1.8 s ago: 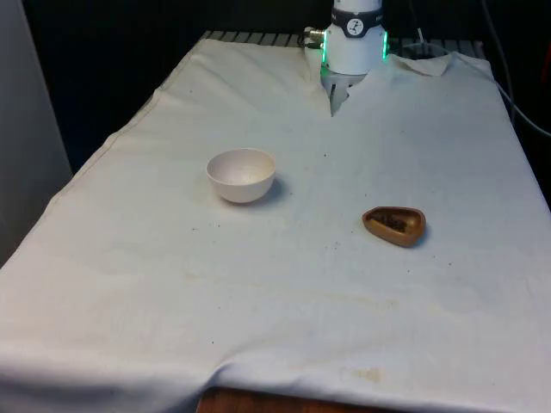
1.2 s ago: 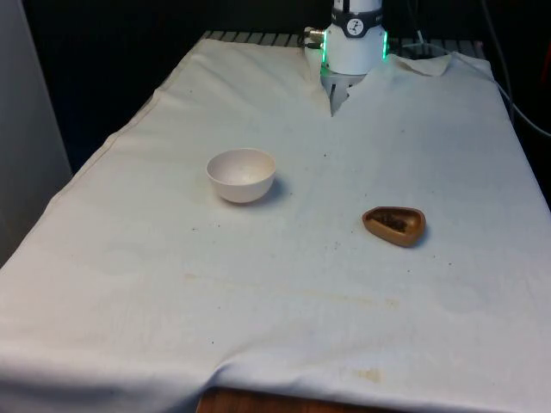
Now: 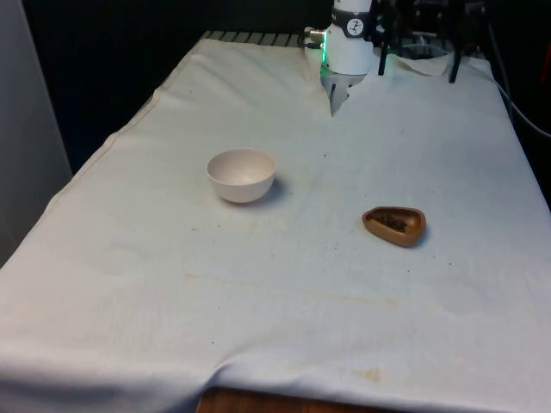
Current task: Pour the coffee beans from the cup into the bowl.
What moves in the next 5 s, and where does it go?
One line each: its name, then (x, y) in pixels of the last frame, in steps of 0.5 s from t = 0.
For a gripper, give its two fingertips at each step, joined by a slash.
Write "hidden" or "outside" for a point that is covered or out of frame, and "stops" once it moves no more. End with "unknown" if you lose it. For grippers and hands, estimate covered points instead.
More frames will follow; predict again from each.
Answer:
black robot gripper: (381, 74)/(451, 82) (383, 91)/(453, 102) (381, 110)/(449, 121) (388, 129)/(456, 139) (391, 147)/(459, 155) (393, 163)/(460, 171) (395, 179)/(461, 187) (399, 193)/(465, 200) (397, 205)/(462, 213) (394, 211)/(459, 221) (392, 217)/(455, 229)

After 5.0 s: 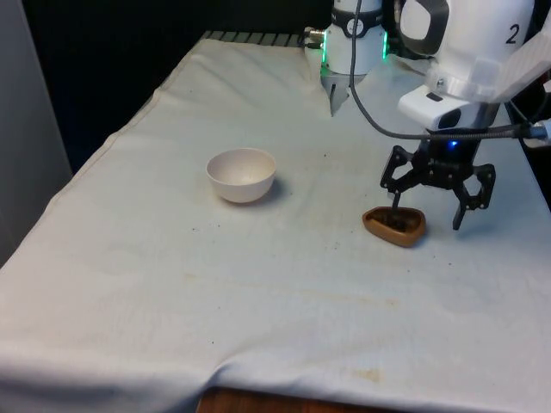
wooden cup: (395, 225) (395, 225) (395, 225) (397, 226) (399, 227) (400, 227) (400, 227) (399, 225) (395, 213) (390, 201) (378, 184)
coffee beans: (390, 222) (390, 222) (390, 222) (392, 222) (396, 223) (397, 223) (397, 223) (396, 221) (391, 209) (386, 197) (374, 180)
black robot gripper: (392, 217)/(455, 229) (390, 222)/(453, 233) (396, 221)/(459, 234) (406, 224)/(453, 235) (417, 229)/(438, 237) (422, 231)/(432, 237) (422, 231)/(432, 237) (421, 229)/(431, 236) (417, 217)/(427, 225) (412, 205)/(424, 213) (401, 188)/(412, 197)

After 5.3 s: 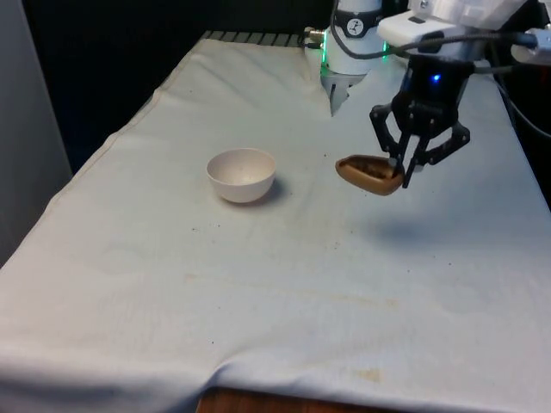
wooden cup: (370, 174) (352, 149) (337, 130) (324, 118) (311, 109) (296, 102) (286, 102) (282, 107) (274, 111) (257, 112) (251, 115)
coffee beans: (367, 169) (349, 144) (334, 126) (322, 113) (308, 105) (293, 99) (284, 99) (279, 104) (271, 108) (255, 109) (249, 113)
black robot gripper: (393, 177)/(405, 188) (375, 152)/(386, 162) (358, 133)/(368, 145) (346, 120)/(356, 132) (331, 111)/(341, 122) (315, 105)/(325, 116) (306, 103)/(316, 114) (300, 106)/(311, 117) (292, 108)/(302, 118) (275, 108)/(285, 116) (269, 108)/(280, 116)

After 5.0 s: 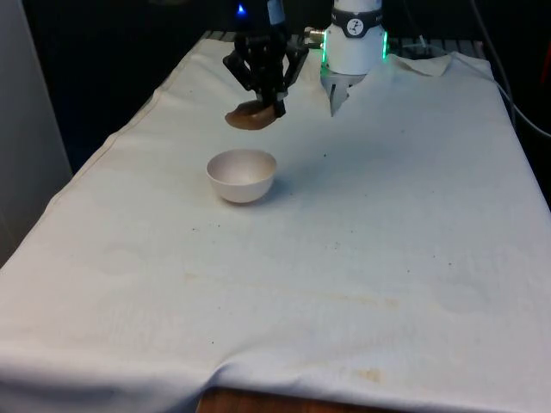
wooden cup: (251, 115) (251, 120) (251, 125) (249, 128) (248, 129) (248, 127) (250, 129) (246, 127) (245, 118) (247, 111) (248, 101)
coffee beans: (249, 113) hidden hidden hidden hidden hidden hidden hidden hidden (239, 130) (243, 127)
black robot gripper: (269, 108)/(280, 116) (266, 111)/(278, 118) (264, 114)/(276, 119) (261, 114)/(273, 118) (259, 114)/(271, 116) (257, 110)/(269, 112) (258, 111)/(270, 112) (254, 105)/(265, 106) (251, 95)/(262, 94) (251, 86)/(262, 84) (251, 75)/(262, 73)

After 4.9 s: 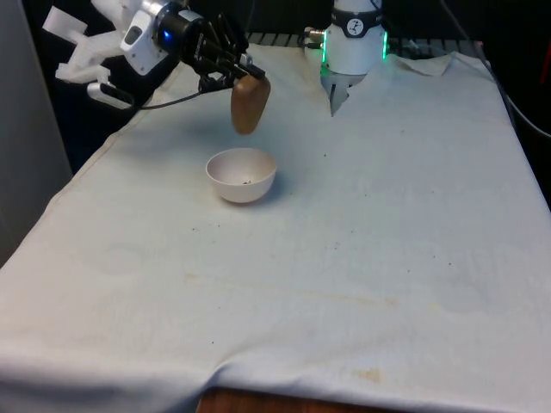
wooden cup: (250, 102) (244, 94) (240, 86) (238, 80) (243, 77) (246, 67) (247, 65) (247, 65) (248, 65) (248, 65) (257, 71)
coffee beans: (244, 123) (238, 142) (241, 163) (244, 181) stops
black robot gripper: (252, 77)/(263, 75) (244, 67)/(256, 65) (240, 59)/(250, 55) (237, 52)/(247, 48) (240, 49)/(250, 44) (241, 39)/(252, 34) (243, 37)/(253, 32) (243, 37)/(254, 31) (244, 36)/(254, 31) (244, 36)/(254, 31) (253, 41)/(264, 36)

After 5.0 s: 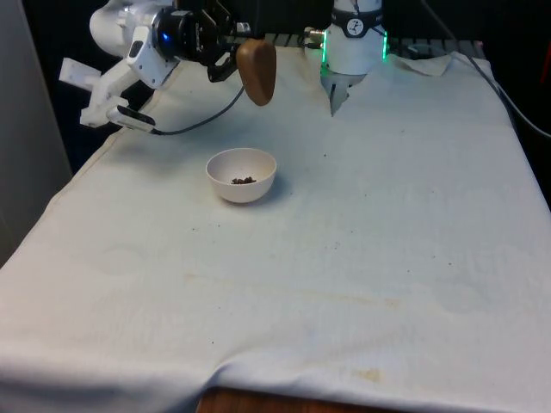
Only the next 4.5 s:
wooden cup: (257, 71) (270, 80) (282, 85) (293, 90) (303, 95) (313, 99) (323, 103) (332, 107) (340, 114) (348, 121)
black robot gripper: (253, 41)/(264, 36) (269, 52)/(280, 46) (281, 59)/(292, 53) (293, 65)/(305, 59) (305, 71)/(317, 64) (316, 75)/(328, 68) (328, 80)/(339, 73) (338, 85)/(350, 79) (348, 93)/(359, 89) (357, 101)/(369, 99)

